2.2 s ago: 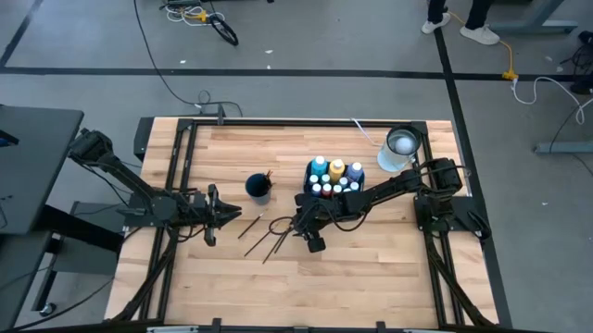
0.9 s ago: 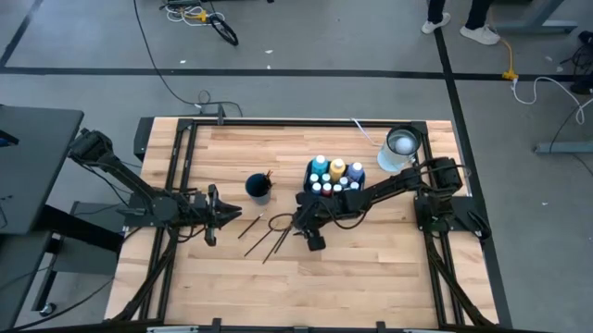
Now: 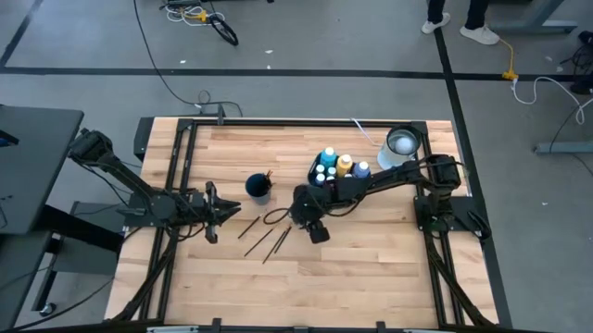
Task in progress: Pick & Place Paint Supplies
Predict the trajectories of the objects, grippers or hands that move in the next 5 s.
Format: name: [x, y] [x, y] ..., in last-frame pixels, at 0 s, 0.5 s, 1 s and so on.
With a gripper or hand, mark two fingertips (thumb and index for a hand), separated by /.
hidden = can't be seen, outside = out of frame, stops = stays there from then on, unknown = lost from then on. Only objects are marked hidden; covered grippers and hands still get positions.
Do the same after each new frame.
dark-tipped paintbrush: [250, 226] [250, 226] [250, 225] [246, 219] [245, 216] stops
thin black paintbrush: [258, 242] [258, 242] [257, 240] [245, 224] stops
thin black paintbrush: [274, 247] [274, 247] [272, 245] [252, 228] stops
thin black paintbrush: [284, 240] [284, 240] [284, 240] [284, 240] [264, 249] [255, 239] [253, 216] [250, 200] [246, 193] [242, 186] [241, 178]
robot's left gripper: [240, 204]/[241, 208] [240, 202]/[240, 206] [240, 202]/[240, 207] [240, 202]/[240, 207] [242, 202]/[242, 208] [249, 212]/[246, 221] [250, 206]/[249, 215] [251, 201]/[250, 209] [251, 204]/[251, 206] [249, 190]/[249, 191] [244, 174]/[244, 176]
robot's right gripper: [301, 229]/[297, 219] [299, 225]/[295, 216] [301, 220]/[299, 217] [304, 223]/[304, 223] [282, 230]/[282, 230] [259, 222]/[259, 222] [255, 203]/[255, 203] [255, 196]/[255, 196] [255, 191]/[254, 191] [267, 180]/[266, 177] [280, 196]/[280, 191]

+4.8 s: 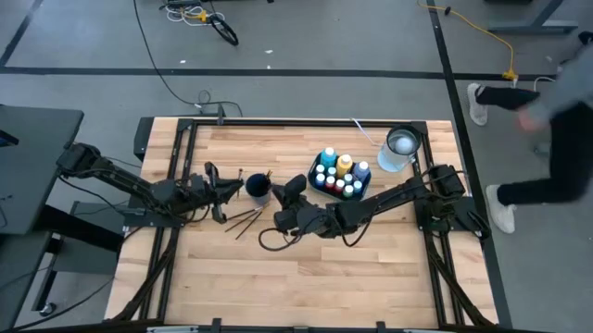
thin black paintbrush: [239, 182] [245, 171] [261, 173] [264, 169] [264, 174] [263, 178] [263, 181] stops
person's hand: [520, 117]/[524, 128] outside [535, 142]/[537, 153] [569, 120]/[573, 130] [575, 118]/[578, 128] [580, 116]/[583, 125] [583, 114]/[586, 123] [577, 116]/[581, 125] [572, 118]/[577, 127] [567, 120]/[573, 129] [566, 121]/[572, 130]
robot's left gripper: [243, 180]/[243, 182] [248, 169]/[249, 170] [265, 171]/[265, 172] [266, 169]/[267, 170] [266, 169]/[268, 172] [267, 169]/[268, 172] [263, 168]/[264, 171] [261, 176]/[261, 184] [261, 180]/[260, 189] [270, 193]/[269, 202] [253, 195]/[254, 204]
robot's right gripper: [272, 189]/[272, 185] [287, 204]/[287, 199] [282, 207]/[282, 201] [282, 207]/[281, 202] [281, 207]/[281, 202] [281, 207]/[281, 202] [281, 211]/[280, 201] [282, 221]/[281, 209] stops

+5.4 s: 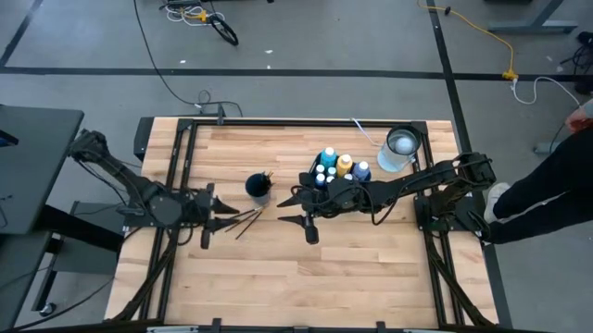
person's hand: [565, 122]/[571, 131] [570, 121]/[575, 130] [573, 116]/[578, 126] [574, 100]/[577, 110] [549, 61]/[551, 71] outside outside outside outside outside outside
robot's left gripper: [240, 212]/[240, 221] [240, 227]/[240, 235] [237, 220]/[240, 228] [237, 215]/[241, 221] [236, 208]/[240, 215] stops

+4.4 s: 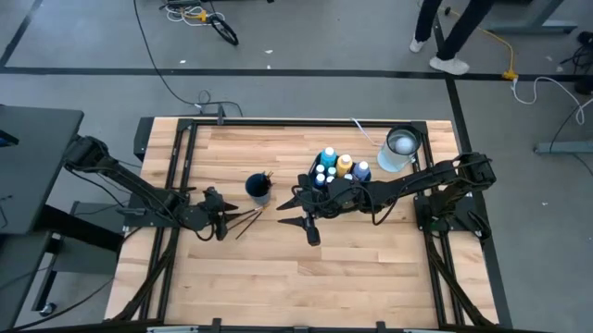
robot's left gripper: [239, 208]/[241, 214] [239, 207]/[241, 213] [238, 209]/[241, 216] [237, 209]/[240, 215] [238, 211]/[239, 213] [241, 214]/[241, 215] [246, 217]/[246, 217] [256, 222]/[256, 223] [251, 207]/[251, 207] [259, 213]/[259, 215] [244, 211]/[247, 219]
robot's right gripper: [278, 221]/[277, 209] [278, 221]/[277, 209] [279, 221]/[277, 210] [279, 221]/[277, 210] [279, 221]/[277, 210] [279, 221]/[277, 210] [279, 221]/[277, 210] [279, 221]/[277, 210] [281, 229]/[279, 217] [289, 234]/[287, 223] [288, 235]/[287, 224]

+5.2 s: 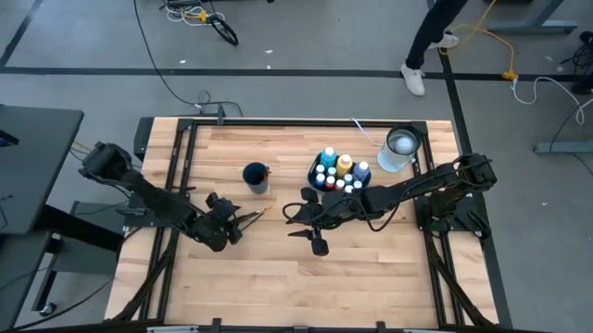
thin black paintbrush: [247, 218] [250, 234] [252, 249] [246, 265] [236, 282] [233, 290] stops
thin black paintbrush: [248, 225] [258, 235] [269, 246] [300, 261] [336, 277] [357, 291] [368, 303] [371, 309] [369, 305] [368, 302] [361, 297]
person's hand: outside outside [457, 9]/[461, 19] [490, 34]/[493, 43] [531, 64]/[534, 74] outside outside outside outside outside outside
robot's left gripper: [241, 208]/[246, 216] [243, 212]/[247, 218] [245, 216]/[245, 216] [248, 218]/[250, 221] [247, 211]/[251, 217] [247, 210]/[252, 216] [248, 209]/[252, 215] [248, 209]/[252, 215] [249, 209]/[253, 215] [253, 208]/[257, 214] [272, 212]/[274, 220]
robot's right gripper: [288, 235]/[287, 224] [288, 235]/[287, 224] [288, 235]/[287, 224] [289, 235]/[287, 224] [327, 262]/[323, 254] [365, 278]/[359, 270] [379, 291]/[373, 283] [387, 300]/[381, 291] [385, 292]/[382, 288] [381, 284]/[379, 282] [373, 282]/[373, 282]

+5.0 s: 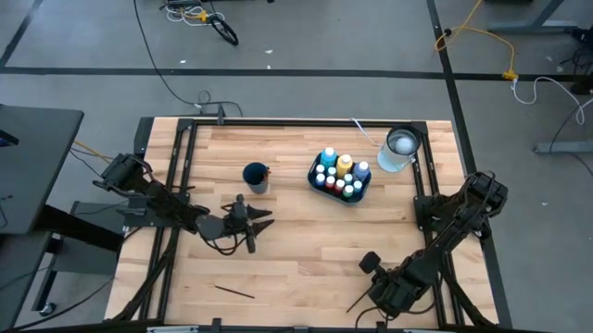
thin black paintbrush: [361, 297] [335, 279] [311, 260] [292, 243] [298, 232] [304, 221] [314, 219] [327, 225] [332, 224] [336, 230] [337, 217]
robot's left gripper: [272, 212]/[274, 220] [276, 216]/[278, 224] [286, 231]/[287, 236] [291, 229]/[293, 232] [291, 224]/[294, 226] [293, 219]/[293, 220] [294, 219]/[294, 220] [282, 207]/[282, 208] [272, 199]/[272, 200] [265, 207]/[265, 209] [248, 206]/[250, 210]
robot's right gripper: [373, 282]/[373, 282] [348, 265]/[348, 265] [318, 249]/[318, 249] [300, 225]/[300, 225] [296, 214]/[296, 214] [295, 212]/[295, 211] [301, 215]/[303, 208] [309, 210]/[313, 203] [308, 215]/[310, 206] [309, 238]/[310, 230] [304, 237]/[304, 230]

